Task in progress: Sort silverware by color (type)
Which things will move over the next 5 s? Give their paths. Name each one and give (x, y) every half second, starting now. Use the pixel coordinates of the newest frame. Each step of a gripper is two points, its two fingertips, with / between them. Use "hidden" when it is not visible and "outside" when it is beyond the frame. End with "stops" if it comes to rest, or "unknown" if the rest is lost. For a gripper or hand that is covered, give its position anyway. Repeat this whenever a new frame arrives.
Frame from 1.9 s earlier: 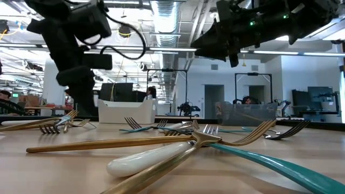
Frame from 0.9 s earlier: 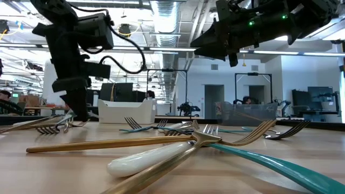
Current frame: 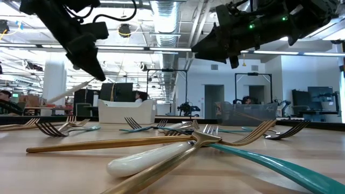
white-handled fork: (80, 87) (119, 85) (129, 91) hidden hidden hidden hidden hidden hidden hidden hidden
robot's left gripper: (106, 79)/(107, 79) (135, 73)/(136, 75) (140, 88)/(141, 91) (131, 90)/(132, 92) (120, 86)/(122, 86) (95, 97)/(99, 96) (86, 99)/(90, 99) (87, 99)/(91, 99) (94, 92)/(99, 92) (94, 92)/(98, 93) (102, 81)/(106, 84)
robot's right gripper: (191, 50)/(195, 57) (192, 54)/(196, 59) (193, 58)/(197, 63) (193, 59)/(197, 64) (198, 70)/(203, 75) (198, 69)/(202, 75) (198, 70)/(202, 75) (220, 94)/(224, 97) (230, 107)/(235, 110) (216, 92)/(219, 94) (246, 96)/(248, 95)

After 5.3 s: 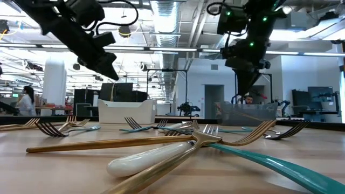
gold fork: (152, 141) (152, 141) (152, 141) (152, 141) (153, 140) (154, 140) (155, 140) (157, 140) (167, 137) (181, 115) (191, 68)
gold fork: (164, 166) (164, 166) (164, 166) (164, 166) (164, 166) (164, 166) (164, 166) (164, 166) (165, 166) (169, 152) (187, 109)
teal-handled fork: (261, 133) (261, 133) (261, 133) (261, 133) (261, 133) (261, 133) (261, 133) (261, 133) (266, 133) (274, 134) (274, 134)
robot's left gripper: (114, 78)/(118, 80) (110, 83)/(114, 84) (107, 89)/(111, 89) (115, 81)/(119, 81) (111, 83)/(114, 82) (110, 81)/(113, 81) (110, 81)/(113, 81) (110, 81)/(113, 81) (109, 82)/(112, 82) (109, 82)/(112, 81) (138, 58)/(139, 53)
robot's right gripper: (241, 95)/(244, 94) (252, 96)/(256, 95) (288, 94)/(291, 92) (318, 100)/(320, 101) (274, 122)/(276, 130) (290, 127)/(288, 147) (260, 118)/(262, 134) (263, 120)/(265, 131) (257, 146)/(259, 156) (258, 106)/(258, 107) (238, 70)/(238, 70)

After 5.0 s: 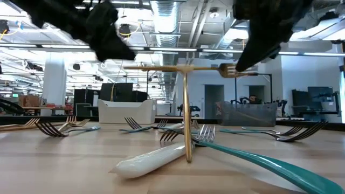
gold fork: (191, 68) (182, 68) (177, 58) (178, 61) (178, 28) (177, 25) (198, 28) (224, 56) (242, 91) (246, 104) (249, 115)
gold fork: (187, 109) (135, 138) (125, 138) stops
white-handled fork: (164, 155) (157, 153) stops
teal-handled fork: (260, 160) (254, 148) stops
robot's left gripper: (138, 58)/(139, 53) (165, 62)/(165, 56) (168, 67)/(168, 62) (169, 67)/(169, 67) (177, 32)/(177, 31) (178, 27)/(179, 26) (176, 39)/(177, 37) (163, 59)/(167, 59) (148, 51)/(152, 51) (122, 57)/(126, 57) (97, 71)/(101, 72)
robot's right gripper: (238, 70)/(238, 70) (222, 66)/(222, 66) (216, 58)/(216, 58) (212, 42)/(215, 45) (211, 19)/(219, 30) (187, 12)/(192, 22) (188, 22)/(188, 23) (220, 54)/(220, 54) (236, 87)/(237, 87) (234, 95)/(239, 92) (210, 73)/(215, 74)

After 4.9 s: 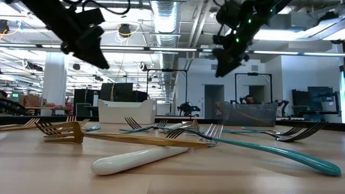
teal-handled fork: (143, 128) (143, 128) (143, 128) (143, 128) (139, 116) (135, 104) (119, 91) (97, 77) (85, 65) (86, 62) (86, 59)
teal-handled fork: (155, 128) (155, 128) (155, 128) (155, 128) (150, 128) (145, 129) stops
robot's left gripper: (102, 68)/(105, 69) (98, 89)/(102, 89) (135, 101)/(137, 100) (151, 122)/(154, 123) (150, 127)/(151, 127) (150, 109)/(150, 109) (138, 90)/(138, 90) (104, 68)/(104, 68) (98, 67)/(98, 67) (123, 67)/(123, 67) (97, 57)/(97, 57)
robot's right gripper: (216, 77)/(221, 76) (205, 69)/(210, 70) (213, 74)/(218, 75) (226, 79)/(232, 79) (227, 79)/(233, 76) (229, 84)/(234, 80) (210, 90)/(214, 90) (208, 87)/(212, 88) (211, 91)/(214, 92) (215, 91)/(219, 91) (209, 83)/(214, 85)

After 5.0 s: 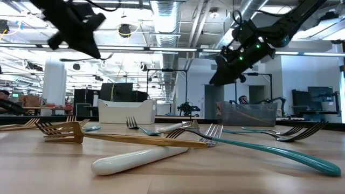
teal-handled fork: (86, 59) (43, 57) (4, 52) hidden hidden hidden hidden hidden hidden hidden hidden
robot's left gripper: (97, 57)/(97, 57) (66, 55)/(66, 55) outside outside outside outside (30, 53)/(21, 41) (108, 56)/(106, 50) (135, 48)/(134, 42) (133, 50)/(133, 45) (133, 52)/(133, 46)
robot's right gripper: (209, 83)/(214, 85) (200, 77)/(205, 81) (200, 76)/(206, 81) (199, 75)/(204, 80) (198, 74)/(204, 79) (208, 80)/(213, 85) (273, 95)/(276, 95) outside outside outside outside

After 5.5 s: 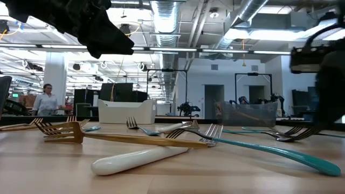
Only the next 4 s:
teal-handled fork: (318, 134) (312, 134) (298, 119) (250, 88) (198, 57) (191, 50) (189, 51) (187, 59) (187, 68)
robot's left gripper: (133, 52)/(133, 46) (132, 53)/(134, 47) (132, 55)/(134, 48) (132, 57)/(134, 51) (145, 67)/(147, 62) (159, 49)/(158, 41) (159, 47)/(158, 39) (160, 51)/(163, 44) (173, 43)/(176, 36)
robot's right gripper: (313, 132)/(313, 132) (307, 128)/(305, 128) (306, 138)/(305, 138) (232, 69)/(232, 69) (184, 41)/(183, 41) (180, 31)/(180, 31) (181, 30)/(180, 31) (177, 50)/(177, 50) (179, 59)/(179, 59)

